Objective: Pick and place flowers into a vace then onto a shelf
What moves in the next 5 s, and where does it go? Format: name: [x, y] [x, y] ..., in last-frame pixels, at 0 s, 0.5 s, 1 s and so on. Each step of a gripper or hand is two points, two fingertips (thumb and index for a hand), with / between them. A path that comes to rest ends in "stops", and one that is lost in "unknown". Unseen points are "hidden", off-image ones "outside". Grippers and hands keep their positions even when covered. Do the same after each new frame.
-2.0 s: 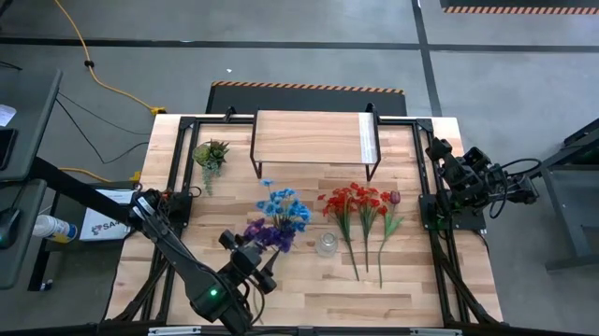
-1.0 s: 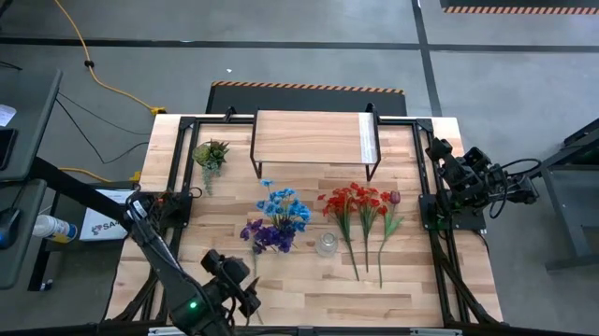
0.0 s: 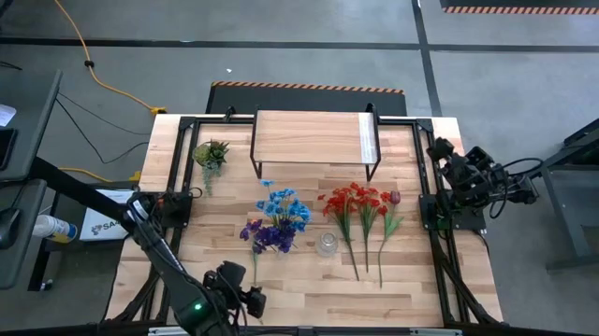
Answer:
orange tulip: [256, 274] [256, 274] [256, 274] [256, 274] [256, 274] [256, 274] [256, 274] [245, 269] [235, 264] stops
robot's left gripper: [241, 279]/[262, 288] [245, 283]/[266, 287] [242, 277]/[263, 281] [240, 277]/[262, 280] [247, 282]/[266, 284] [252, 286]/[261, 286] [252, 289]/[254, 289] [247, 293]/[248, 293] [231, 294]/[232, 293] [229, 293]/[230, 292] [232, 298]/[233, 298]

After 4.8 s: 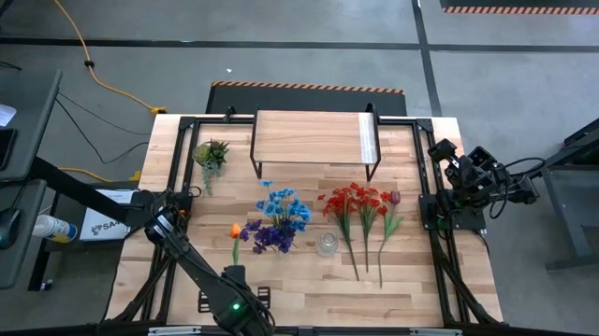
orange tulip: [235, 265] [237, 267] [248, 283] [276, 293] [309, 289] [321, 270] [296, 269] [295, 270] [299, 251] [284, 220] [268, 198]
robot's left gripper: [233, 297]/[234, 296] [235, 300]/[236, 300] [241, 318]/[242, 318] [262, 334]/[264, 334] [296, 331]/[297, 331] [328, 305]/[329, 306] [286, 296]/[287, 298] [290, 282]/[291, 284] [288, 246]/[289, 248] [270, 221]/[271, 222] [252, 201]/[254, 202]

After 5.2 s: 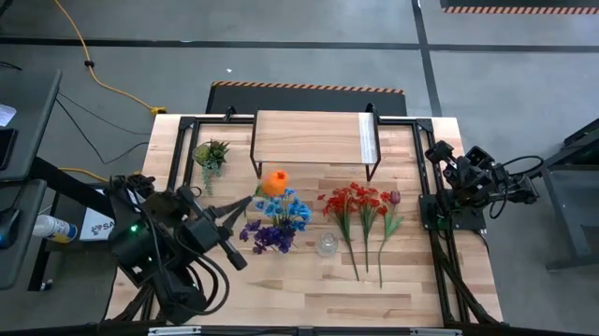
orange tulip: [263, 192] [247, 173] [237, 160] [239, 165] [243, 171] [248, 177] [258, 187] [292, 211] [320, 233] [329, 243] [337, 254]
robot's left gripper: [250, 198]/[252, 200] [240, 184]/[241, 186] [232, 174]/[233, 176] [240, 185]/[241, 187] [248, 198]/[250, 200] [252, 204]/[253, 205] [267, 215]/[268, 216] [288, 231]/[289, 232] [317, 246]/[318, 248] [325, 255]/[326, 256] [323, 260]/[324, 262]

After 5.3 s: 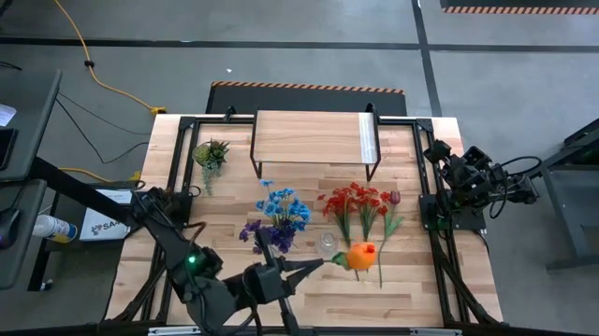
orange tulip: [343, 260] [331, 241] [309, 209] [279, 160] [241, 148] [224, 158] [218, 161] [219, 166] [223, 173] [226, 181] [228, 192]
robot's left gripper: [322, 260]/[323, 262] [309, 245]/[309, 247] [289, 225]/[289, 228] [270, 186]/[271, 188] [236, 176]/[237, 177] [230, 184]/[231, 185] [226, 181]/[227, 183] [230, 188]/[231, 189] [236, 197]/[237, 198] [242, 205]/[243, 206] [241, 211]/[241, 212]
robot's right gripper: [451, 156]/[435, 140] [450, 155]/[434, 140] [447, 155]/[432, 140] [443, 156]/[429, 141] [441, 156]/[428, 141] [442, 157]/[428, 141] [439, 154]/[427, 139] [438, 151]/[426, 138] stops

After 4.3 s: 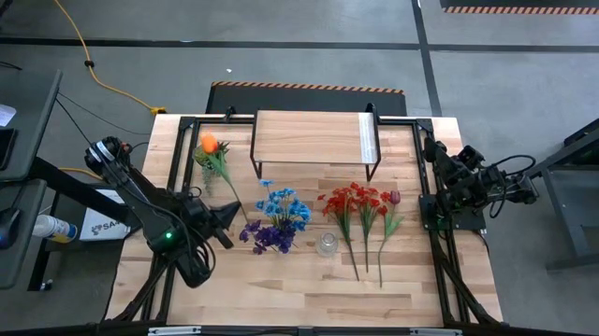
orange tulip: [226, 177] [228, 188] [228, 201] [221, 227] [239, 256] [279, 265] [323, 269] [333, 267] [336, 259] [328, 246] [321, 240]
hand on the left: outside outside outside outside outside outside [377, 67]/[384, 76] [304, 39]/[311, 46] [222, 19]/[228, 23] outside outside
robot's left gripper: [240, 203]/[241, 204] [243, 209]/[244, 210] [233, 222]/[233, 223] [232, 248]/[233, 250] [247, 272]/[247, 273] [286, 282]/[287, 284] [313, 268]/[314, 270] [308, 264]/[309, 265] [308, 250]/[309, 252] [304, 241]/[305, 242] [299, 235]/[300, 236]
robot's right gripper: [436, 149]/[426, 137] [434, 150]/[424, 138] [431, 151]/[420, 140] [428, 153]/[418, 141] [421, 157]/[413, 144] [423, 167]/[410, 154] [420, 174]/[407, 160] [413, 178]/[401, 163] [407, 181]/[397, 166] stops

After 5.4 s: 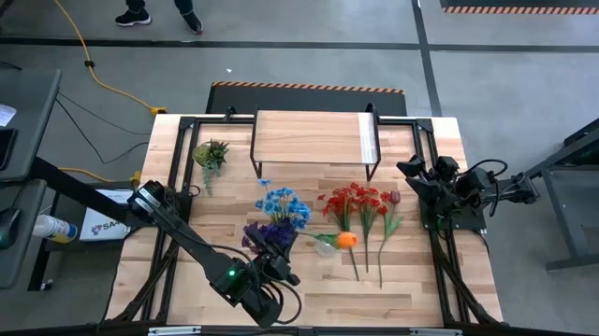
orange tulip: [320, 239] [313, 234] [309, 233] [308, 234] [313, 239] [312, 240] [311, 242] [311, 242] [312, 241] [314, 245] [314, 249]
robot's left gripper: [297, 232]/[298, 233] [295, 231]/[296, 232] [294, 231]/[295, 232] [294, 234]/[295, 235] [293, 236]/[296, 239] [291, 240]/[294, 245] [289, 236]/[294, 242] [289, 236]/[294, 242] [290, 237]/[294, 242] [294, 240]/[298, 246] [294, 242]/[298, 247]

